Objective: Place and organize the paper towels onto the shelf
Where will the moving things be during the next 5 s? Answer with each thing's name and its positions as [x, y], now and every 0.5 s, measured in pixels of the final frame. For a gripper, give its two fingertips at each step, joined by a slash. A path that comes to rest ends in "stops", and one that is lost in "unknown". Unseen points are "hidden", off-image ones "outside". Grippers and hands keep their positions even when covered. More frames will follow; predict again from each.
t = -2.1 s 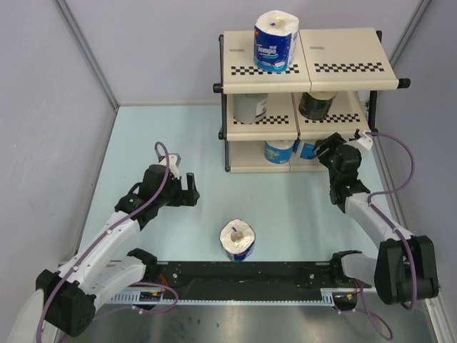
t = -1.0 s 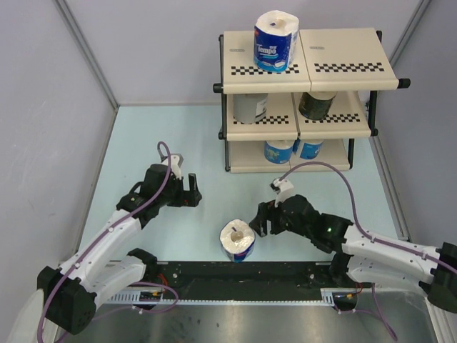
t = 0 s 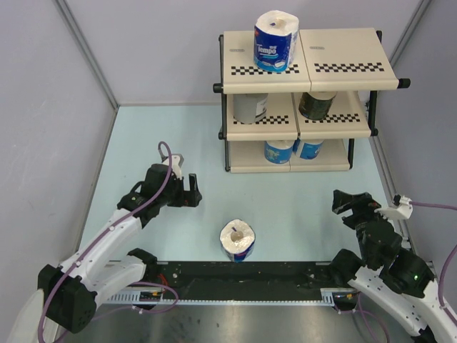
blue Tempo paper roll: [237, 240] [237, 240] [237, 240] [237, 240] [237, 240] [237, 240] [237, 240] [237, 241] [238, 240] [253, 218] [305, 120]
robot's right gripper: [336, 191]/[353, 202] [338, 193]/[355, 205] [314, 189]/[335, 197] [298, 190]/[320, 194] [248, 220]/[267, 209] [237, 229]/[254, 216] [236, 233]/[250, 221] [235, 235]/[247, 223] [239, 232]/[245, 226] [254, 215]/[260, 212] [323, 109]/[331, 109]

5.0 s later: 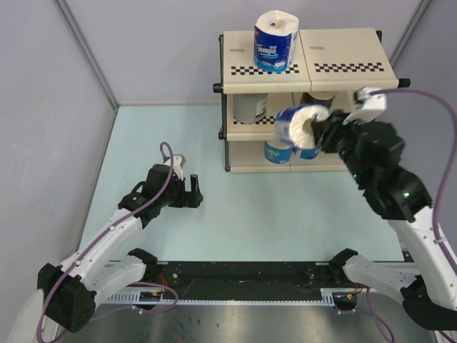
blue Tempo paper roll: [302, 126] [334, 57] [341, 47] [337, 49] [334, 49] [329, 45] [329, 45] [332, 44] stops
robot's left gripper: [179, 196]/[202, 197] [180, 196]/[202, 198] [178, 189]/[201, 190] [177, 184]/[199, 186] [177, 183]/[199, 185] [176, 179]/[199, 181] [172, 173]/[196, 174] [169, 159]/[193, 161] [173, 77]/[198, 79] [195, 35]/[221, 36] [204, 23]/[232, 24]
robot's right gripper: [313, 123]/[322, 123] [350, 52]/[360, 53] [354, 43]/[363, 45] [350, 46]/[359, 48] [346, 45]/[361, 48] [337, 35]/[359, 39] [335, 29]/[359, 32] [335, 23]/[364, 25] [355, 42]/[385, 45] [354, 48]/[382, 57] [354, 49]/[381, 60]

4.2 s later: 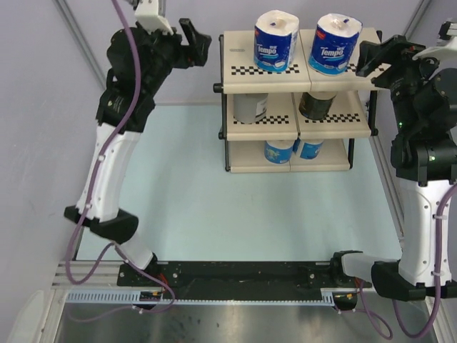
blue Tempo paper roll: [276, 41] [280, 41] [284, 42] [288, 42] [290, 42] stops
robot's left gripper: [183, 36]/[210, 37] [198, 29]/[224, 30] [220, 28]/[247, 32] [239, 36]/[266, 42] [242, 36]/[270, 44] [240, 37]/[268, 45] [195, 42]/[229, 47] [194, 131]/[219, 133] [220, 127]/[240, 129] [236, 115]/[236, 115] [230, 102]/[230, 102]
robot's right gripper: [364, 42]/[394, 49] [352, 50]/[379, 59] [356, 52]/[382, 63] [360, 54]/[387, 65] [357, 54]/[383, 65] [356, 54]/[383, 65] [371, 59]/[401, 70] [360, 94]/[385, 105] [342, 120]/[363, 130] [340, 125]/[361, 135] [339, 127]/[360, 136]

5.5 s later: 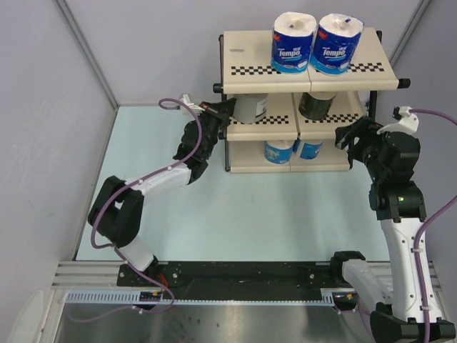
grey wrapped paper roll: [250, 105] [250, 105] [252, 104] [259, 103] [269, 104] [273, 103] stops
robot's left gripper: [234, 99]/[234, 99] [231, 93]/[231, 93] [233, 87]/[233, 87] [241, 87]/[241, 87] [255, 90]/[255, 90] [258, 87]/[258, 87] [261, 106]/[261, 106] [240, 109]/[240, 109] [227, 124]/[227, 124] [222, 130]/[222, 130] [218, 132]/[218, 132]
robot's right gripper: [339, 129]/[360, 138] [340, 129]/[361, 139] [341, 130]/[363, 139] [342, 130]/[363, 140] [342, 131]/[364, 140] [343, 132]/[365, 141] [345, 133]/[366, 142] [347, 133]/[365, 143] [346, 142]/[346, 142] [344, 123]/[344, 123] [344, 112]/[344, 112]

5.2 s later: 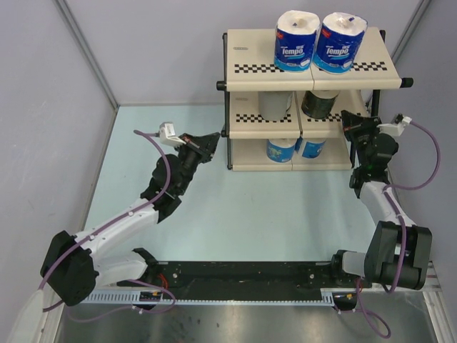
robot's left gripper: [217, 132]/[217, 132] [212, 131]/[212, 131] [211, 134]/[211, 134] [213, 134]/[213, 134] [234, 121]/[234, 121] [250, 109]/[250, 109] [249, 100]/[249, 100] [252, 88]/[252, 88] [259, 90]/[259, 90] [260, 90]/[260, 90] [265, 92]/[265, 92]
robot's right gripper: [344, 111]/[344, 111] [337, 102]/[337, 102] [330, 99]/[330, 99] [338, 99]/[338, 99] [355, 106]/[355, 106] [369, 114]/[369, 114] [367, 116]/[367, 116] stops

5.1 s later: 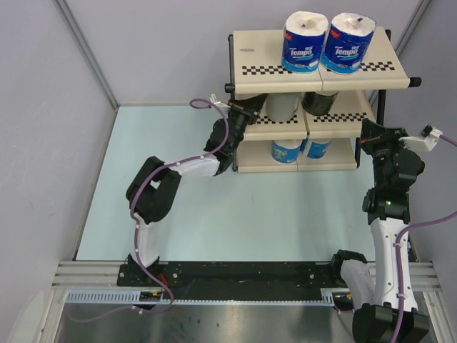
robot's left gripper: [266, 94]/[266, 94] [271, 101]/[271, 101] [268, 100]/[268, 100] [273, 91]/[273, 91] [272, 96]/[272, 96] [253, 114]/[253, 114] [228, 145]/[236, 142] [207, 152]/[229, 149] [213, 131]/[237, 129] [224, 116]/[249, 115] [229, 112]/[231, 112]
robot's right gripper: [366, 119]/[366, 119] [367, 120]/[367, 120] [368, 120]/[368, 120] [369, 120]/[369, 120] [369, 121]/[369, 121] [369, 122]/[369, 122] [374, 127]/[381, 137] [368, 129]/[376, 140] stops

